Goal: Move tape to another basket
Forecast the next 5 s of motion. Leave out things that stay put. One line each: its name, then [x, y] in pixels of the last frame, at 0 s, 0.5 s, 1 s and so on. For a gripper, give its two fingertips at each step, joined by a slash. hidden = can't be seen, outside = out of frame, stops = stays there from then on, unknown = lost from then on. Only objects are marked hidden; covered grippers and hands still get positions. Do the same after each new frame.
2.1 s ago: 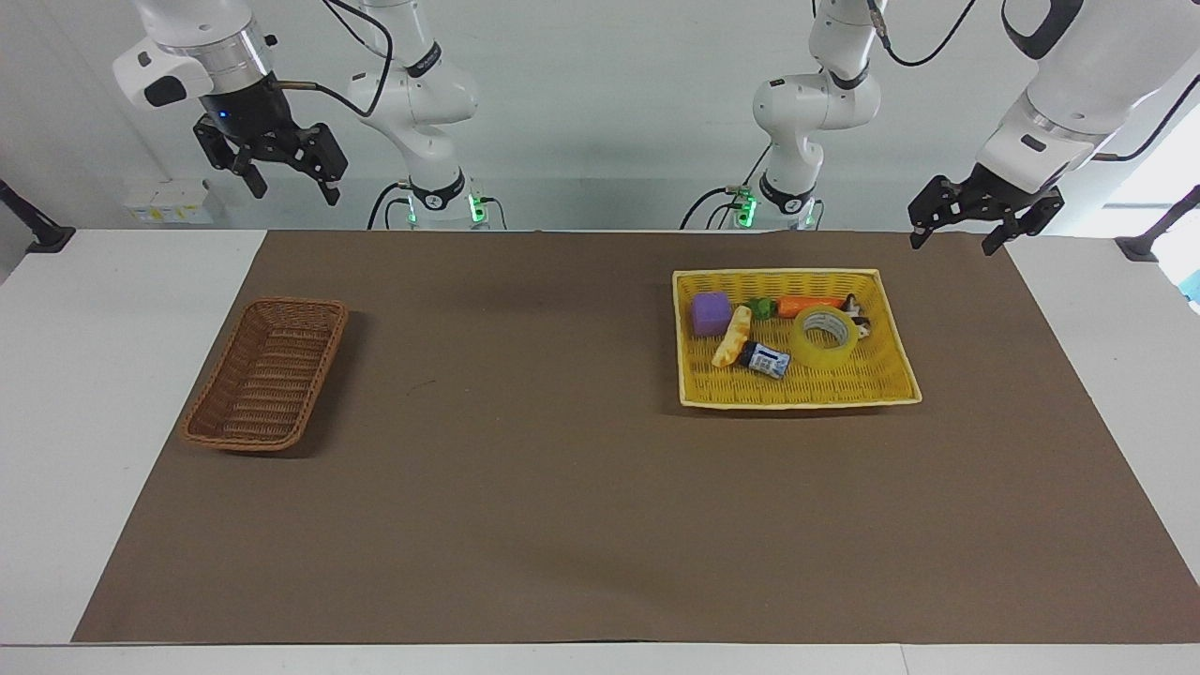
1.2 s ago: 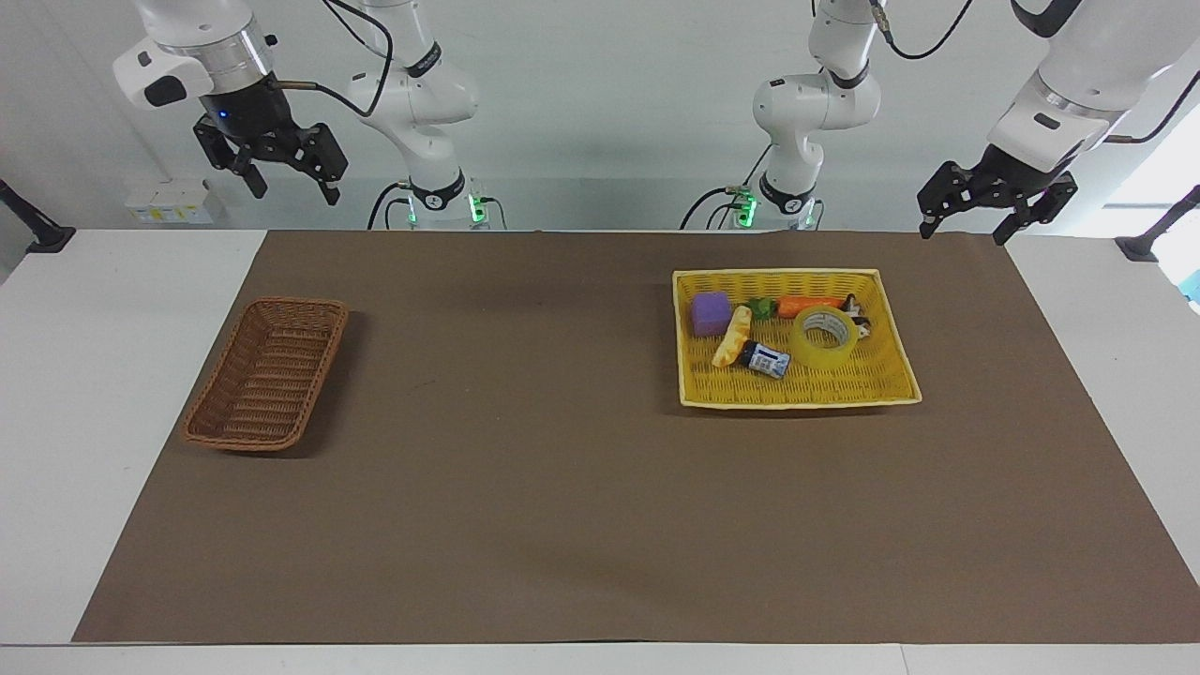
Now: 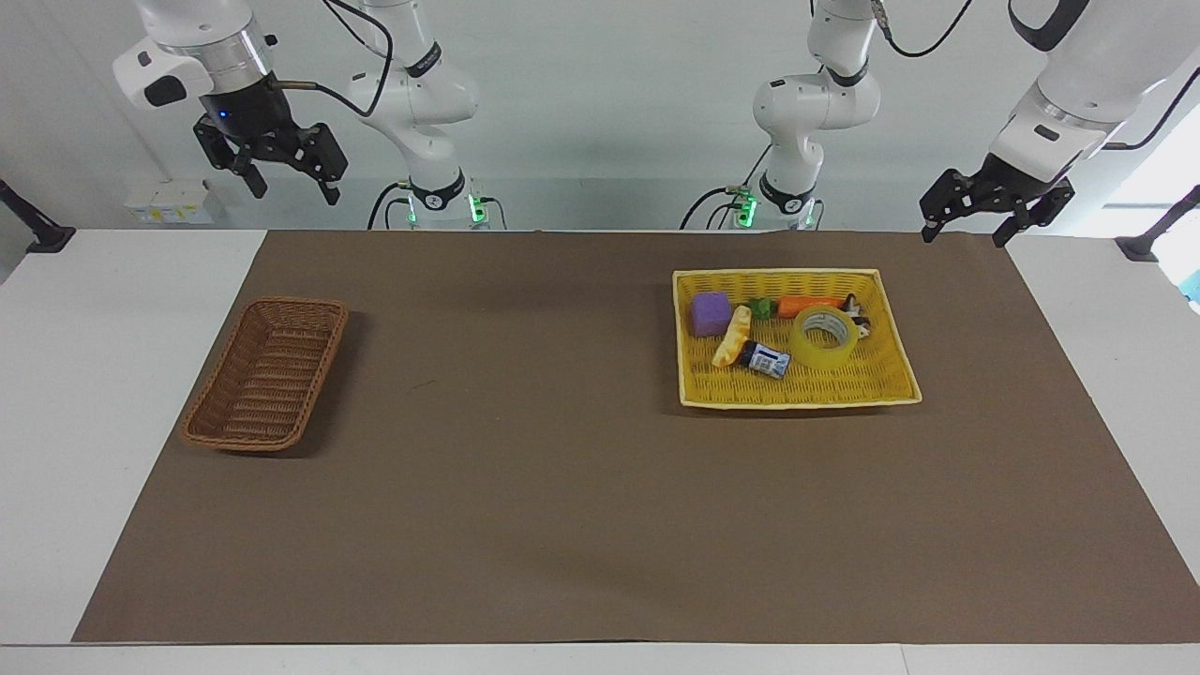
yellow tape roll: [823, 336] [823, 336] [823, 336] [823, 336] [823, 336] [823, 336] [819, 330] [834, 322] [846, 317] [810, 316] [707, 298]
left gripper: [259, 195]/[334, 202] [259, 195]/[334, 202] [259, 195]/[334, 202] [259, 195]/[334, 202] [259, 195]/[334, 202] [259, 195]/[334, 202] [266, 198]/[341, 201] [268, 199]/[343, 201] [269, 199]/[343, 201] [284, 209]/[357, 209] [380, 253]/[449, 238]
right gripper: [926, 240]/[998, 246] [921, 251]/[991, 257] [918, 269]/[984, 273] [896, 288]/[960, 292] [865, 301]/[922, 305] [831, 327]/[862, 329] [828, 325]/[847, 332] [843, 316]/[857, 327] [859, 310]/[871, 321] [826, 308]/[837, 319] [725, 291]/[736, 300]

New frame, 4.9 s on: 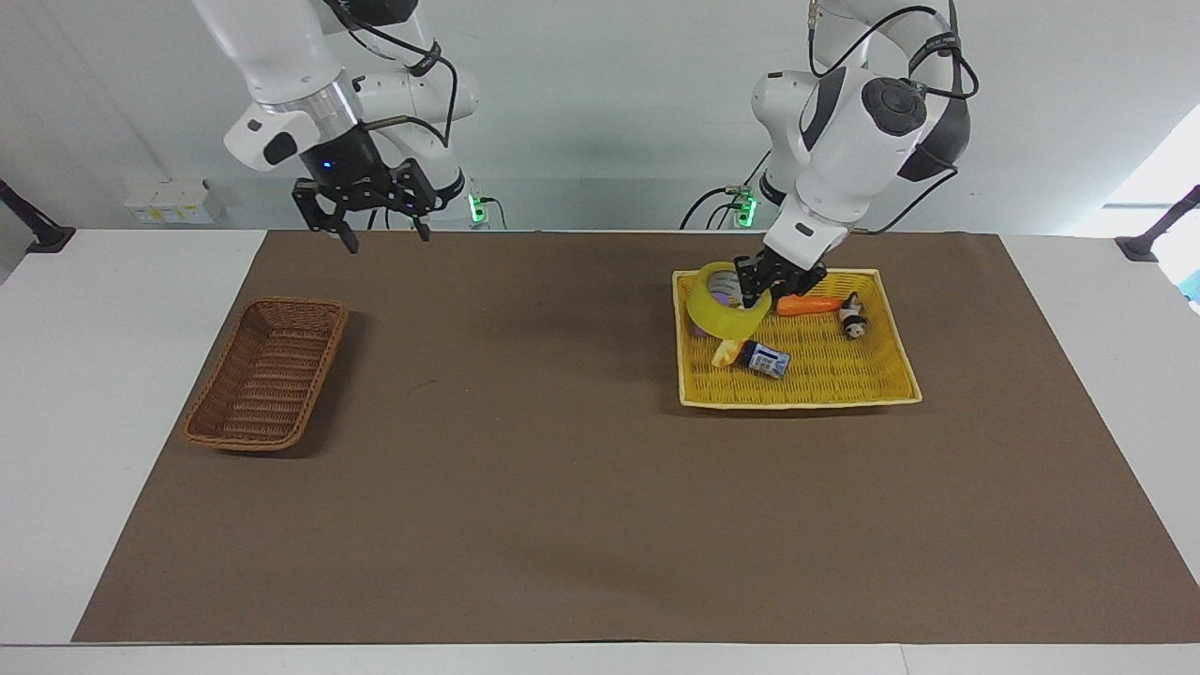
yellow tape roll: [726, 302] [641, 285] [612, 272] [576, 260] [564, 258] [558, 260] [502, 259] [360, 259] [298, 267] [272, 334] [270, 348]
left gripper: [354, 251]/[426, 240] [468, 260]/[531, 233] [497, 268]/[557, 238] [516, 279]/[569, 241] [524, 277]/[571, 241] [530, 266]/[568, 240] [480, 257]/[509, 237] [338, 257]/[362, 236] [277, 267]/[299, 245] [253, 334]/[274, 318] [251, 348]/[273, 333]
right gripper: [744, 294]/[756, 304] [656, 281]/[669, 288] [628, 268]/[642, 274] [591, 255]/[604, 262] [579, 253]/[598, 262] [574, 256]/[605, 271] [647, 290]/[686, 295] [782, 325]/[825, 324] [844, 327]/[905, 328] [896, 301]/[964, 302] [900, 283]/[968, 284]

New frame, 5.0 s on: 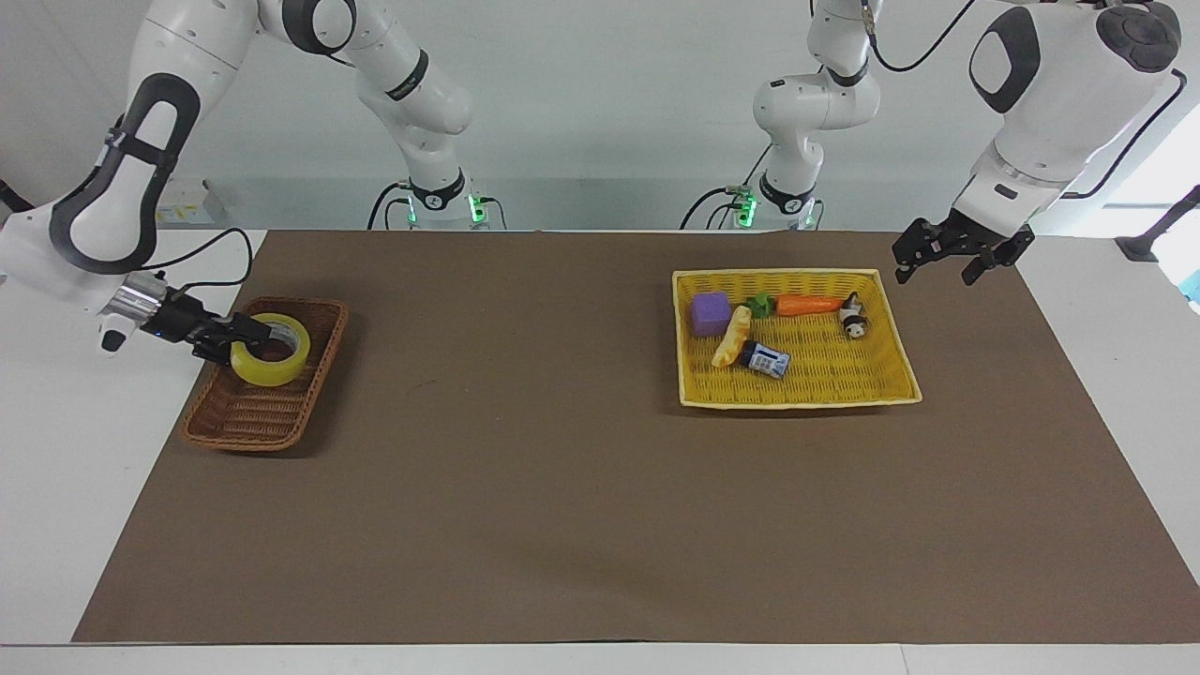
yellow tape roll: [270, 349] [269, 355] [267, 365] [259, 371] stops
left gripper: [251, 349]/[274, 334] [247, 353]/[271, 336] [233, 366]/[262, 343] [207, 394]/[250, 357] [196, 394]/[262, 365] [221, 374]/[294, 371] [269, 293]/[339, 301] [236, 212]/[305, 221] [218, 212]/[286, 221] [225, 208]/[294, 215] [231, 207]/[303, 212]
right gripper: [900, 281]/[968, 283] [901, 281]/[969, 283] [903, 279]/[971, 280] [902, 260]/[970, 262] [904, 255]/[974, 257] stops

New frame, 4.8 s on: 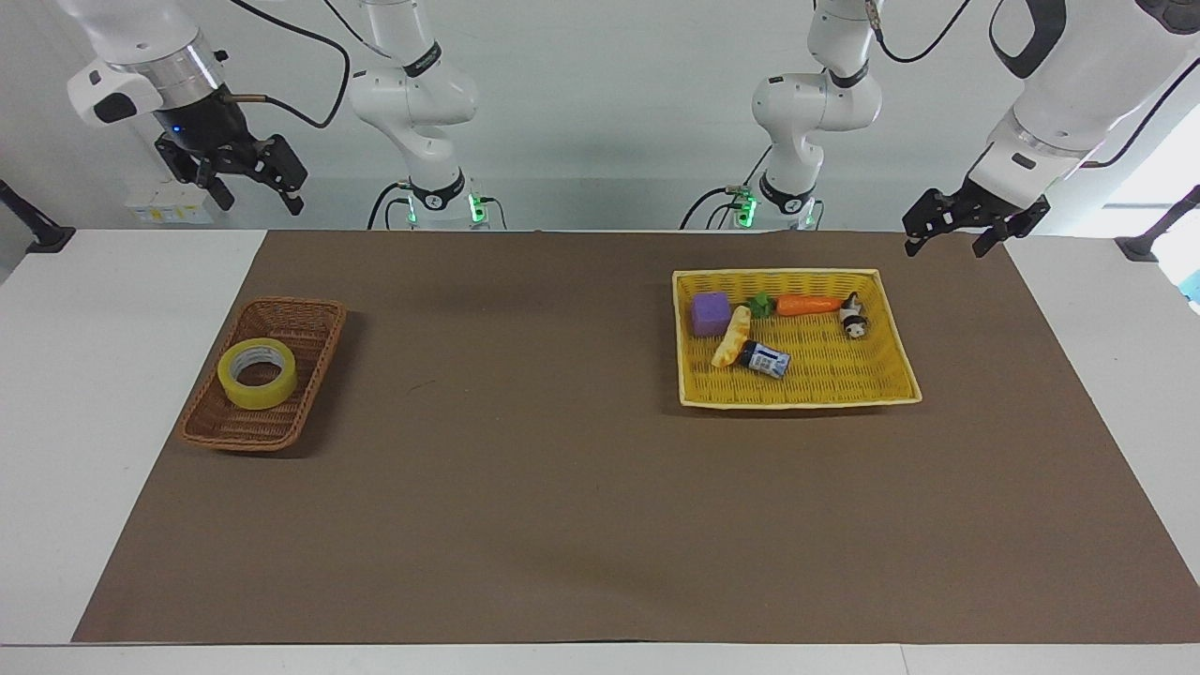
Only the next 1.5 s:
left gripper: [227, 206]/[298, 212] [238, 209]/[310, 213] [256, 204]/[331, 206] [266, 201]/[341, 204]

